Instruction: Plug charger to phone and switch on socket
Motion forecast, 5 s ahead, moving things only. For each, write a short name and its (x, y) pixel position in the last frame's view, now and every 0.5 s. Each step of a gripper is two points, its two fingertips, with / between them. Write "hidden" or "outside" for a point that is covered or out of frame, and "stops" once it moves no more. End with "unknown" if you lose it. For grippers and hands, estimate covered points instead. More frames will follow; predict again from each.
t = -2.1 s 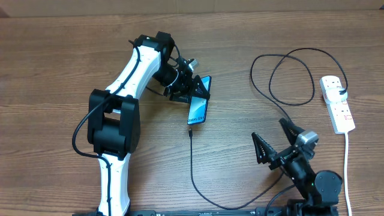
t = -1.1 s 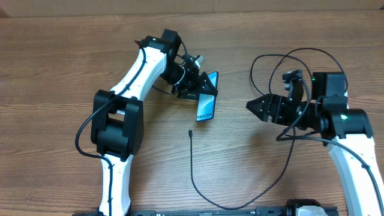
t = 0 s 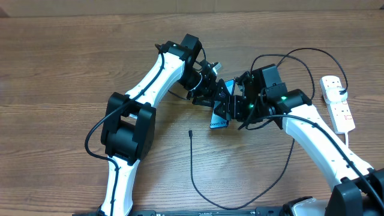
blue Galaxy phone: (223, 104) (223, 104) (223, 105) (227, 115) (232, 116) (229, 100) (227, 85) (225, 74) (226, 71) stops
robot's left gripper: (216, 104)/(229, 101) (217, 104)/(230, 101) (214, 103)/(234, 98) (202, 101)/(226, 98) (188, 99)/(213, 96) (199, 87)/(212, 80) (212, 78)/(216, 70) (222, 68)/(223, 63) (229, 64)/(230, 60) (234, 63)/(235, 59) (234, 62)/(234, 61)
robot's right gripper: (216, 112)/(230, 114) (221, 113)/(225, 114) (224, 114)/(224, 114) (231, 122)/(231, 122) (236, 125)/(236, 125) (234, 111)/(234, 111) (232, 91)/(232, 91) (230, 83)/(230, 83) (230, 82)/(230, 82) (227, 80)/(227, 80) (227, 79)/(227, 79)

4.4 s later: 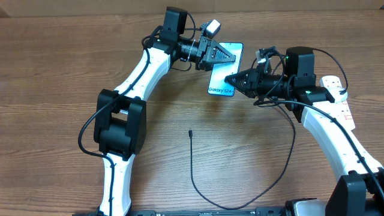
blue Galaxy phone: (226, 69) (225, 68) (228, 73) (216, 81) (207, 87) (209, 90) (210, 84) (211, 77) (198, 73) stops
robot's left gripper: (233, 63)/(235, 59) (234, 62)/(234, 60) (238, 64)/(238, 64) (220, 77)/(220, 77) (211, 83)/(211, 83) (213, 85)/(213, 85) (210, 79)/(211, 79) (213, 71)/(213, 70) (203, 67)/(203, 67) stops
robot's right gripper: (227, 81)/(227, 81) (227, 79)/(227, 79) (225, 79)/(230, 85) (225, 95)/(241, 104) (237, 115)/(260, 124) (241, 121)/(264, 129) (242, 120)/(263, 128) (240, 124)/(256, 129) (219, 129)/(235, 131) (208, 135)/(225, 136) (206, 143)/(226, 144)

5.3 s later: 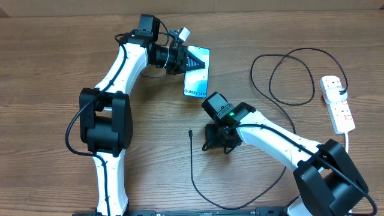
blue Galaxy phone: (197, 71) (197, 71) (197, 71) (197, 71) (197, 72) (197, 72) (196, 72) (196, 73) (196, 73) (194, 72) (189, 72)
robot's left gripper: (203, 65)/(203, 65) (203, 66)/(203, 66) (203, 66)/(203, 66) (203, 66)/(203, 66) (203, 66)/(203, 66) (203, 66)/(203, 66) (202, 66)/(202, 66) (202, 67)/(202, 66) (202, 67)/(202, 66) (202, 66)/(202, 66) (188, 66)/(188, 66)
robot's right gripper: (210, 143)/(221, 143) (215, 143)/(215, 143) (215, 143)/(215, 143) (215, 143)/(215, 143) (215, 143)/(215, 143) (219, 152)/(219, 152) (222, 154)/(222, 154) (217, 151)/(224, 149) (207, 152)/(224, 147) (199, 140)/(210, 138) (192, 134)/(201, 133)

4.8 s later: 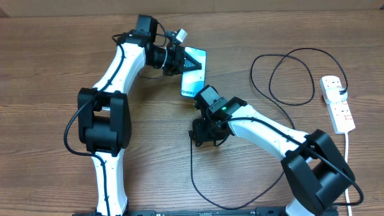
blue Galaxy phone: (193, 72) (184, 72) (181, 71) stops
robot's left gripper: (198, 66)/(198, 66) (186, 66)/(186, 66) stops
robot's right gripper: (194, 138)/(205, 136) (191, 133)/(198, 132) (190, 136)/(195, 135) (193, 136)/(193, 136) (232, 121)/(232, 121) (231, 118)/(231, 118) (229, 115)/(229, 115) (227, 117)/(227, 117) (223, 121)/(232, 119) (217, 121)/(240, 116) (216, 118)/(241, 113)

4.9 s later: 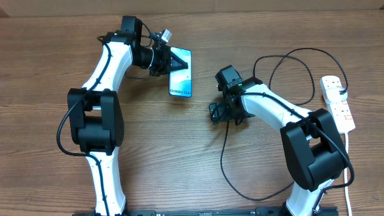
blue Galaxy phone: (180, 72) (180, 72) (180, 72) (180, 72) (180, 72) (180, 72) (180, 72) (180, 72) (181, 70) (183, 66) (186, 63)
robot's left gripper: (185, 66)/(185, 66) (185, 66)/(185, 66) (185, 66)/(185, 66) (185, 66)/(185, 66) (185, 66)/(185, 66) (185, 66)/(185, 66) (185, 66)/(185, 66) (185, 66)/(185, 66) (185, 67)/(185, 67) (187, 67)/(187, 67) (192, 55)/(192, 54)
robot's right gripper: (216, 118)/(241, 113) (223, 120)/(236, 118) (227, 118)/(232, 117) (228, 119)/(232, 118) (229, 120)/(230, 120) (224, 120)/(232, 119) (226, 120)/(231, 119) (227, 120)/(231, 119) (228, 119)/(228, 119) (228, 119)/(228, 119) (215, 109)/(215, 109)

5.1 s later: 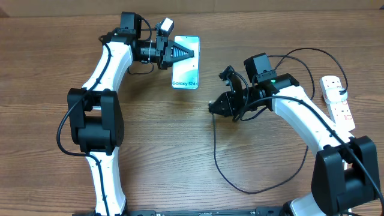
black charger cable plug: (211, 106) (202, 107) hidden hidden hidden hidden hidden hidden hidden hidden (233, 120)
robot's right gripper: (210, 110)/(210, 110) (206, 111)/(206, 111) (243, 115)/(243, 115) (250, 123)/(259, 124) (246, 119)/(263, 121) (253, 121)/(261, 123) (259, 120)/(263, 122) (260, 122)/(262, 123) (259, 123)/(259, 123) (249, 122)/(249, 122) (236, 123)/(236, 123)

